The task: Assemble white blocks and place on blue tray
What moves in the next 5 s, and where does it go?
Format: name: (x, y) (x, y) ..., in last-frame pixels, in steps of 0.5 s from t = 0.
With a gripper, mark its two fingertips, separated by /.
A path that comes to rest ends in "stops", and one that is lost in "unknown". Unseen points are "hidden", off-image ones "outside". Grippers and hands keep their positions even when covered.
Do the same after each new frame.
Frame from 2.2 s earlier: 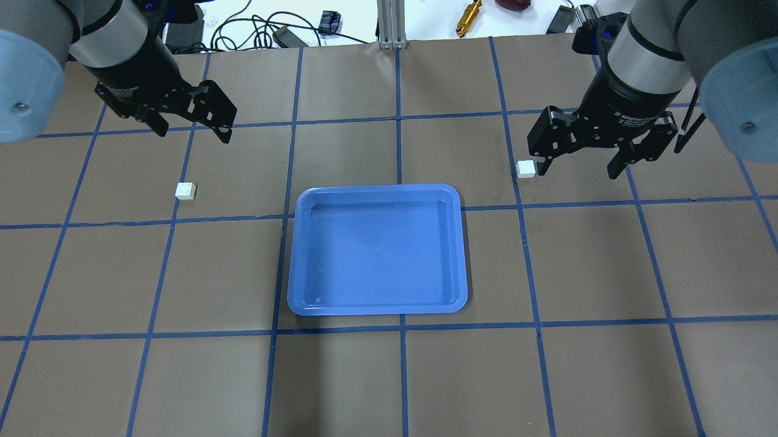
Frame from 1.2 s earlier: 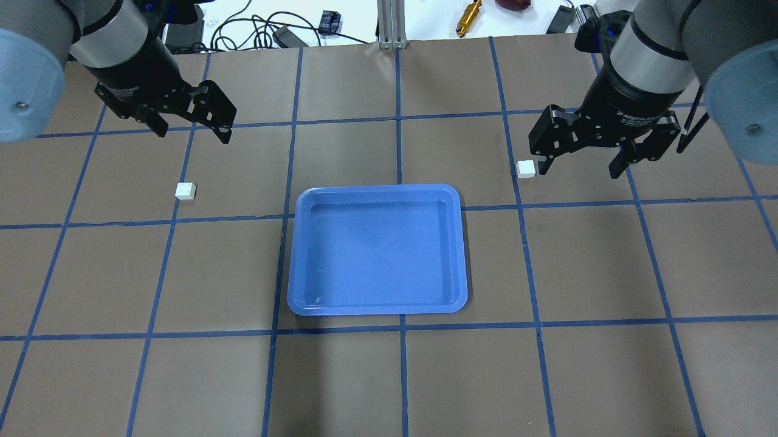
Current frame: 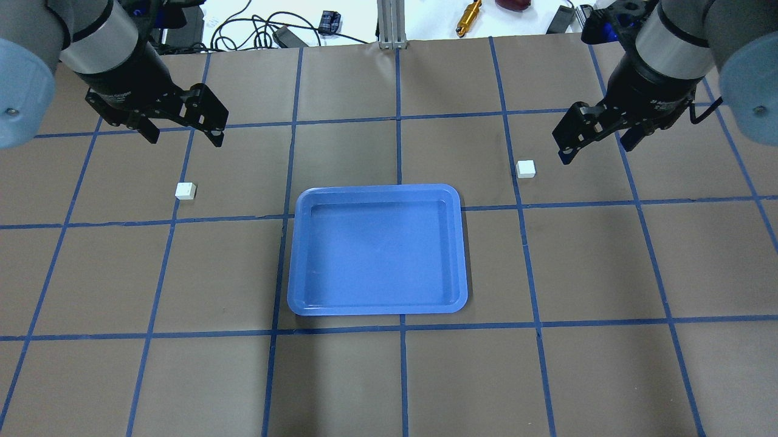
white block: (185, 191) (185, 191) (185, 191) (185, 191) (185, 191) (185, 191) (185, 191) (185, 191) (189, 184) (232, 170) (305, 188)
robot's left gripper: (161, 139)/(219, 142) (124, 151)/(176, 150) (131, 163)/(175, 162) (148, 176)/(188, 177) (161, 194)/(198, 197) (165, 191)/(199, 193) (170, 192)/(201, 192) (178, 193)/(196, 193) (180, 186)/(195, 186) (224, 172)/(240, 172) (311, 194)/(328, 196)
robot's right gripper: (562, 160)/(620, 149) (573, 139)/(618, 115) (566, 135)/(596, 105) (568, 145)/(584, 115) (566, 159)/(574, 127) (556, 170)/(554, 136) (548, 180)/(545, 147) (544, 185)/(539, 152) (541, 186)/(534, 153) (534, 189)/(527, 157) (530, 188)/(524, 160)

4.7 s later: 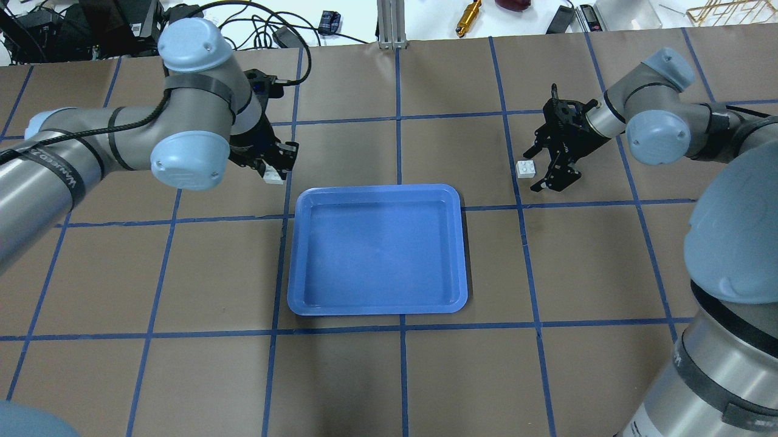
white block: (274, 174) (326, 202) (349, 236) (357, 244) (363, 251) stops
white block: (525, 169) (525, 169) (525, 170) (516, 158) (491, 154) (459, 171) (439, 199) (426, 214) (412, 229) (404, 235) (396, 239)
robot's left gripper: (264, 175)/(281, 176) (331, 214)/(349, 216) (341, 237)/(358, 239) (349, 245)/(365, 246) (358, 253)/(374, 252) (360, 256)/(376, 256) (355, 256)/(378, 256) (340, 249)/(381, 247) (330, 243)/(367, 240) (338, 246)/(350, 246) (342, 251)/(343, 251)
robot's right gripper: (531, 189)/(525, 158) (527, 183)/(523, 166) (527, 179)/(525, 165) (521, 166)/(519, 153) (493, 157)/(490, 143) (460, 180)/(458, 165) (441, 210)/(440, 194) (424, 225)/(424, 209) (411, 238)/(412, 222) (403, 244)/(404, 228) (396, 248)/(397, 232)

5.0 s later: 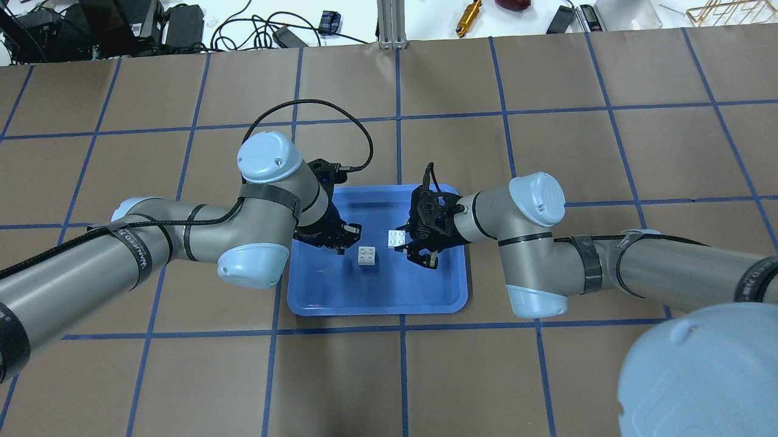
white block: (396, 239) (393, 245) (390, 248) (389, 250) (388, 253) stops
robot's left gripper: (342, 251)/(343, 251) (346, 250)/(346, 250) (352, 252)/(352, 252) stops
robot's right gripper: (396, 248)/(397, 232) (394, 254)/(395, 238) (389, 257)/(390, 241) (387, 260)/(388, 244) (387, 263)/(388, 247) stops

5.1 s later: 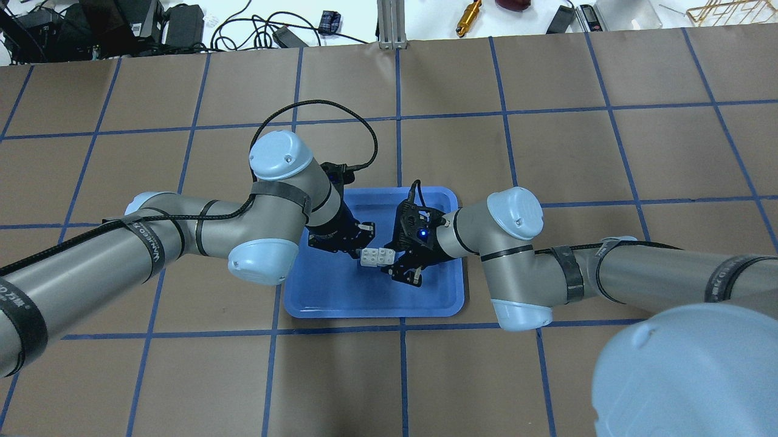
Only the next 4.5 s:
robot's left gripper: (357, 255)/(358, 255) (357, 255)/(358, 254) (357, 253)/(358, 253) (350, 240)/(350, 240) (303, 194)/(307, 193) (204, 170)/(237, 167) (161, 151)/(220, 147) (150, 143)/(213, 141) (159, 118)/(220, 117) (158, 111)/(218, 115)
robot's right gripper: (382, 268)/(385, 250) (384, 278)/(390, 238) (385, 270)/(392, 229) (397, 237)/(409, 196) (415, 180)/(446, 155) (456, 148)/(501, 140) (529, 156)/(588, 155) (560, 160)/(627, 160) (566, 159)/(636, 159) (557, 156)/(626, 158)

